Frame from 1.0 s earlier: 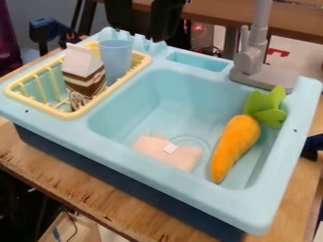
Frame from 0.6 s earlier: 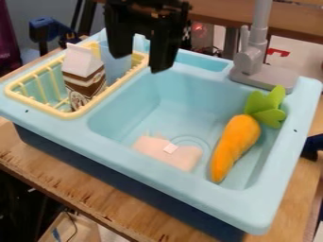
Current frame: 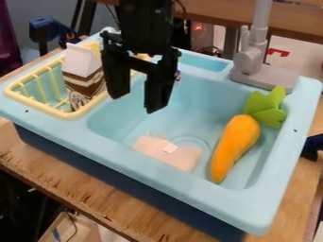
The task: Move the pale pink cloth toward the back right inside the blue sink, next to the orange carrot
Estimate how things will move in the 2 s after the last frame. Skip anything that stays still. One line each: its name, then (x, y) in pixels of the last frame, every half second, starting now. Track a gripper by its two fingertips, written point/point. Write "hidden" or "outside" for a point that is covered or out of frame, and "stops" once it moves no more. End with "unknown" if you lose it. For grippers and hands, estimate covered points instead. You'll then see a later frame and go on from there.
pale pink folded cloth: (164, 157) (164, 157) (164, 157) (172, 148) (180, 139)
black robot gripper: (118, 96)/(155, 111) (128, 126)/(166, 140) (133, 149)/(171, 164) (151, 126)/(186, 142) (169, 103)/(200, 119)

